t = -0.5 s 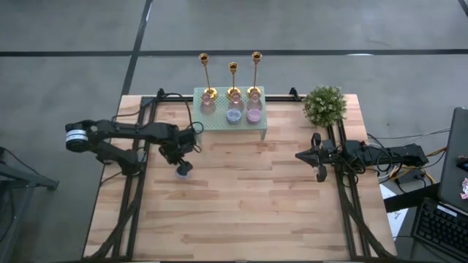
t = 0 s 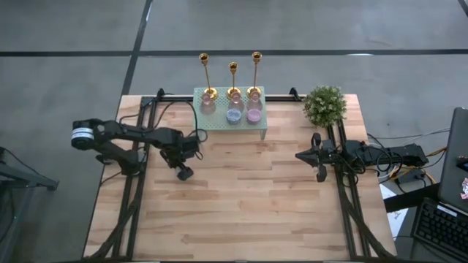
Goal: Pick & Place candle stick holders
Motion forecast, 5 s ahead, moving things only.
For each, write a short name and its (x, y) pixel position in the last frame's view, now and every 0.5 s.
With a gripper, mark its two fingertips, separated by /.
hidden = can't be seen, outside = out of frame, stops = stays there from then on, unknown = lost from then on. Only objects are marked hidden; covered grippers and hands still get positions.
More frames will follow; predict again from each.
lavender patterned candle tin: (183, 172) (183, 172) (183, 172) (183, 172) (183, 172) (183, 172) (184, 170) (187, 164) (193, 146) (195, 126) (206, 121)
robot's left gripper: (177, 169)/(186, 179) (179, 167)/(188, 179) (181, 168)/(189, 180) (181, 169)/(189, 181) (180, 169)/(188, 180) (180, 170)/(187, 179) (182, 167)/(189, 177) (185, 162)/(194, 172) (192, 142)/(202, 151) (192, 124)/(203, 129) (201, 119)/(212, 125)

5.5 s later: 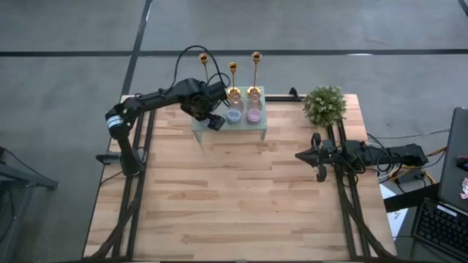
robot's left gripper: (201, 118)/(213, 125) (201, 116)/(212, 123) (203, 115)/(214, 122) (204, 115)/(215, 122) (202, 114)/(215, 123) (203, 111)/(215, 120) (202, 104)/(214, 116) (201, 116)/(208, 131) (195, 139)/(193, 156) (186, 140)/(184, 157) (185, 136)/(186, 153)

